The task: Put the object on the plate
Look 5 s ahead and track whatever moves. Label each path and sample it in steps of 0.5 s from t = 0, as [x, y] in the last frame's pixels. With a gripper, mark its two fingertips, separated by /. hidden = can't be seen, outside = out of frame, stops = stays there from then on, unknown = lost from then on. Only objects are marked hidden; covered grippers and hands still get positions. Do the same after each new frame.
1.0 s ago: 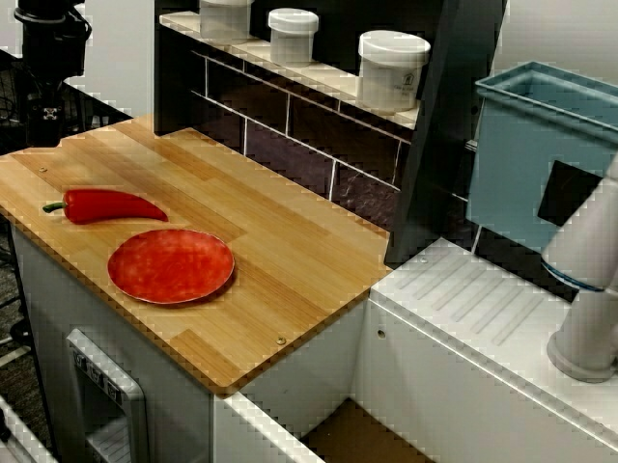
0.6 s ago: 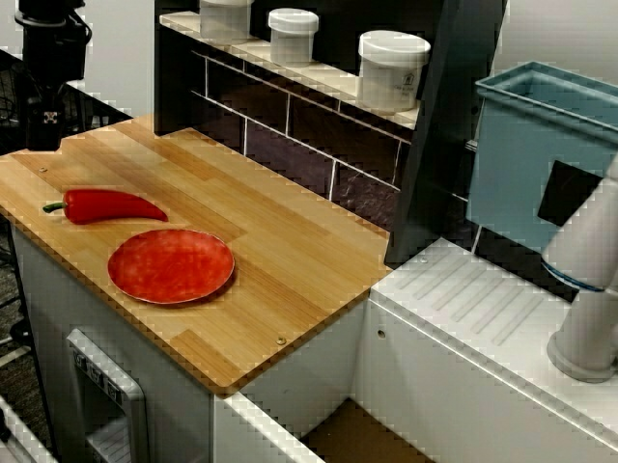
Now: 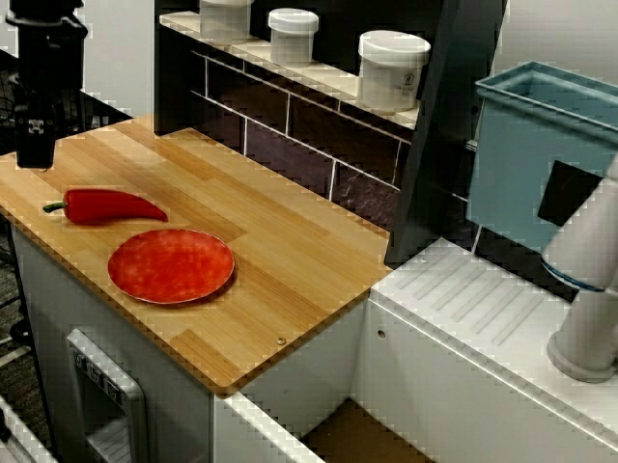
red chili pepper: [106, 206] [106, 206] [106, 206] [106, 206] [106, 206] [105, 210] [86, 178] [80, 178] [125, 212] [167, 243] [160, 255]
black robot gripper: [35, 167]/[34, 142] [67, 209]/[62, 180] [80, 211]/[73, 182] [95, 214]/[86, 185] [111, 219]/[99, 188] [112, 224]/[104, 203] [93, 193]/[89, 176] [86, 195]/[82, 176] [131, 229]/[126, 210] [172, 257]/[164, 236] [152, 255]/[142, 227]

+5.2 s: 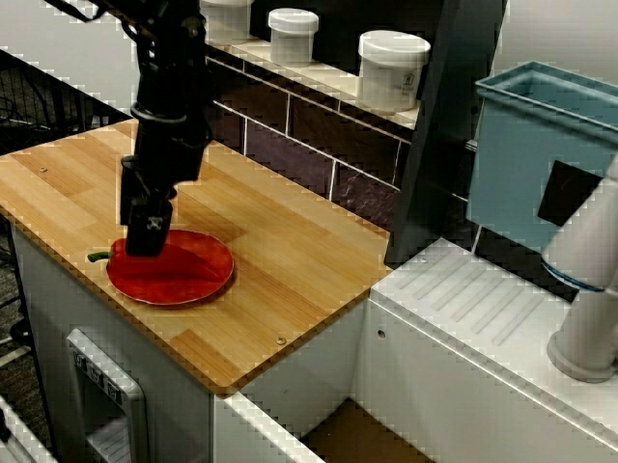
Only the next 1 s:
black robot gripper: [144, 255]/[133, 224] [121, 217]/[113, 189] [109, 201]/[102, 174]

